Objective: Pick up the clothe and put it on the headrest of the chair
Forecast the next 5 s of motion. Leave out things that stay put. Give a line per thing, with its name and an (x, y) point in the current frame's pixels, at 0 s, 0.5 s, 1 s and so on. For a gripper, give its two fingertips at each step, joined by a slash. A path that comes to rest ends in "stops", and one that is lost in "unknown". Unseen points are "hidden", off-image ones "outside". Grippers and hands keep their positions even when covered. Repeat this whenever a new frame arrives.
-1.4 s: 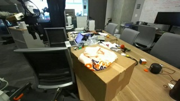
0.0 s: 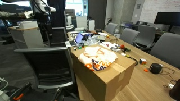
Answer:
cream printed T-shirt: (98, 58) (98, 58) (98, 58) (98, 58) (98, 58) (98, 58) (98, 58) (98, 58) (98, 57) (97, 57) (90, 54)
gripper: (51, 39)/(46, 37) (59, 41)/(55, 38) (71, 39)/(69, 35) (77, 45)/(76, 41) (79, 52)/(79, 48) (80, 60)/(82, 55) (79, 61)/(82, 56) (80, 59)/(81, 57) (80, 57)/(80, 57) (79, 54)/(79, 54) (73, 43)/(73, 43)

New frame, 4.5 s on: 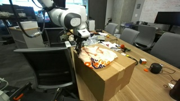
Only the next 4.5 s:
cream printed T-shirt: (98, 57) (90, 54) (79, 50) (68, 46) (57, 42) (50, 37) (46, 36) (50, 46) (51, 50) (51, 50)
gripper: (79, 54)/(79, 54) (74, 44)/(74, 44) (63, 34)/(63, 34) (56, 27)/(56, 27) (48, 18)/(48, 18) (38, 13)/(38, 13) (32, 12)/(32, 12) (38, 14)/(37, 14) (40, 12)/(37, 15) (42, 18)/(39, 21)

